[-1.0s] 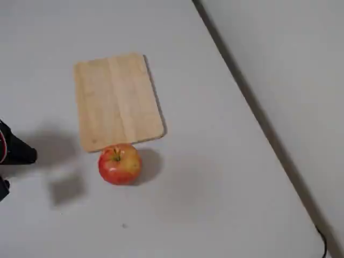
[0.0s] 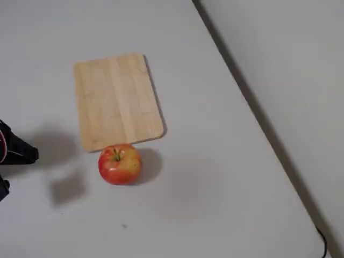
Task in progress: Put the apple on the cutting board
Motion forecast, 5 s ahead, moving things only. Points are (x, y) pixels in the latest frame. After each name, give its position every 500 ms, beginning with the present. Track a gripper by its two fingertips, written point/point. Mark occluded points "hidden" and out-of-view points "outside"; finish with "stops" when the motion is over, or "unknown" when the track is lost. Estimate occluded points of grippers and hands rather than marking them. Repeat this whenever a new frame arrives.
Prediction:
red and yellow apple: (120, 164) (120, 164) (120, 164) (120, 164) (120, 158) (118, 130) (116, 106) (112, 96) (109, 85) (107, 79) (107, 79)
black robot gripper: (38, 152)/(36, 160) (66, 123)/(49, 154) (95, 94)/(62, 148) (130, 119)/(83, 163) (158, 145)/(100, 173) (151, 119)/(98, 143) (144, 95)/(97, 118) (142, 77)/(97, 111) (140, 58)/(97, 103) (119, 35)/(84, 96) (69, 6)/(52, 89)

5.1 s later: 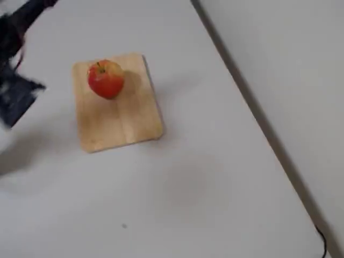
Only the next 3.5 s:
black robot gripper: (59, 0)/(46, 87) (43, 84)/(36, 127) (31, 152)/(29, 159) (31, 152)/(29, 160) stops

